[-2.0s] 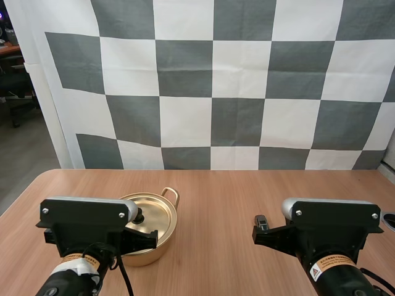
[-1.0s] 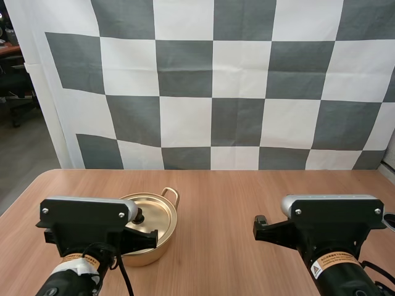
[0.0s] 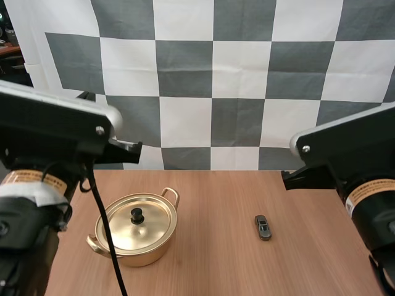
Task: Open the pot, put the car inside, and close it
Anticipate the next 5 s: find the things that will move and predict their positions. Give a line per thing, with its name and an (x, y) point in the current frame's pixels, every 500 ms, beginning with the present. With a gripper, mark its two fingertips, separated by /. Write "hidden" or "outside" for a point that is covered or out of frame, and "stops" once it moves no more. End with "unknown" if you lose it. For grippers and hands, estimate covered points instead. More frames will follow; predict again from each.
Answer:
robot's left gripper: (89, 98)/(89, 98) (104, 82)/(104, 82) (125, 148)/(125, 148) (125, 210)/(125, 210) (103, 177)/(137, 191) (114, 175)/(148, 191) (121, 195)/(151, 209) (125, 200)/(153, 212) (127, 207)/(154, 218) (128, 214)/(155, 225) (131, 216)/(151, 224)
robot's right gripper: (331, 133)/(331, 133) (319, 124)/(319, 124) (269, 147)/(269, 147) (268, 148)/(268, 148) (268, 149)/(268, 149) (265, 148)/(265, 148) (266, 157)/(266, 157) stops

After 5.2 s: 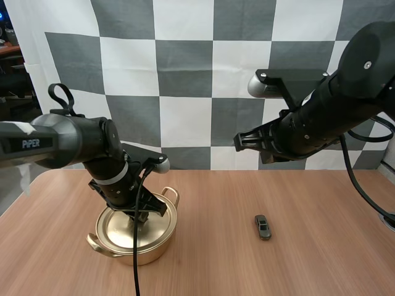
gold pot lid with black knob: (137, 223) (136, 224) (131, 170) (125, 116) (120, 73) (121, 73) (121, 73) (121, 73) (121, 72) (122, 72) (105, 68)
dark grey toy car: (263, 228) (263, 228) (263, 228) (263, 228) (263, 228) (263, 228) (263, 228) (263, 228) (263, 228) (263, 228) (258, 208)
robot's left gripper: (134, 219)/(146, 224) (134, 214)/(145, 219) (129, 148)/(140, 153) (114, 70)/(132, 78) (106, 63)/(126, 72) stops
robot's right gripper: (266, 158)/(266, 158) (266, 158)/(266, 158) (266, 158)/(266, 158) (283, 163)/(283, 163) (272, 197)/(282, 195) (259, 193)/(293, 188) (256, 216)/(286, 208) (253, 233)/(280, 224) (251, 229)/(277, 219) (251, 234)/(272, 226) (259, 233)/(270, 228)

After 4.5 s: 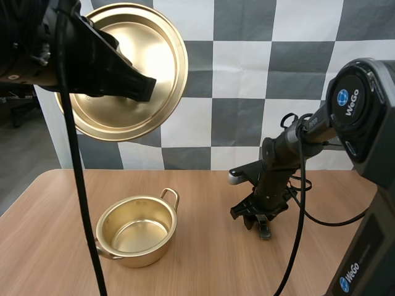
gold pot lid with black knob: (122, 72) (105, 68) (89, 64) (55, 63) (11, 64) stops
dark grey toy car: (263, 228) (258, 208) (252, 188) (222, 192) (175, 212) (164, 217) (153, 222) (144, 226) (140, 224) (137, 230) (140, 236)
robot's left gripper: (106, 63)/(126, 71) (106, 63)/(126, 71) (89, 54)/(111, 65) (12, 44)/(46, 60) outside outside stops
robot's right gripper: (251, 234)/(272, 226) (259, 233)/(270, 228) (247, 181)/(259, 177) (189, 180)/(201, 175) (157, 211)/(167, 204) (132, 208)/(142, 202) (128, 230)/(138, 223) (126, 225)/(135, 219) (123, 224)/(132, 218) (121, 223)/(132, 218) (115, 223)/(137, 213)

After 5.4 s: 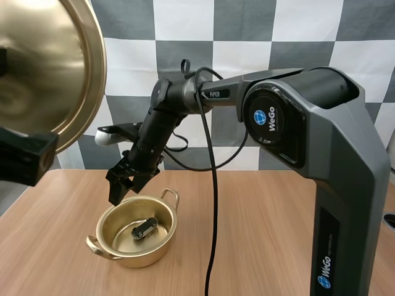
gold pot lid with black knob: (11, 62) (26, 99) (90, 141) (124, 187) (133, 209) (136, 216) (136, 219) (136, 222) stops
robot's left gripper: outside outside/(16, 97) (90, 133)/(106, 141) (124, 181)/(136, 186) (131, 198)/(143, 203) (132, 205)/(143, 209) (135, 213)/(145, 217) (135, 215)/(146, 219) (128, 214)/(153, 227) (125, 170)/(151, 184) (116, 91)/(116, 91)
robot's right gripper: (113, 201)/(134, 190) (157, 155)/(179, 143) (234, 92)/(264, 84) (260, 35)/(305, 21) (262, 31)/(309, 17) (262, 30)/(309, 17) (262, 30)/(309, 16) (264, 26)/(313, 12) (261, 25)/(310, 11) (259, 25)/(307, 11) (287, 56)/(305, 52)

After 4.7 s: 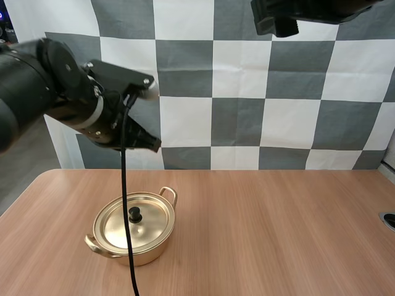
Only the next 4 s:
robot's left gripper: (130, 139)/(134, 140) (93, 78)/(93, 78) (80, 89)/(80, 89) (92, 130)/(92, 130) (120, 210)/(120, 210) stops
robot's right gripper: (260, 25)/(308, 11) (304, 85)/(305, 85) (297, 134)/(297, 134) (283, 181)/(283, 181) (279, 196)/(279, 196) (284, 193)/(285, 193) (288, 199)/(288, 199) (291, 210)/(291, 210) (288, 210)/(288, 210)

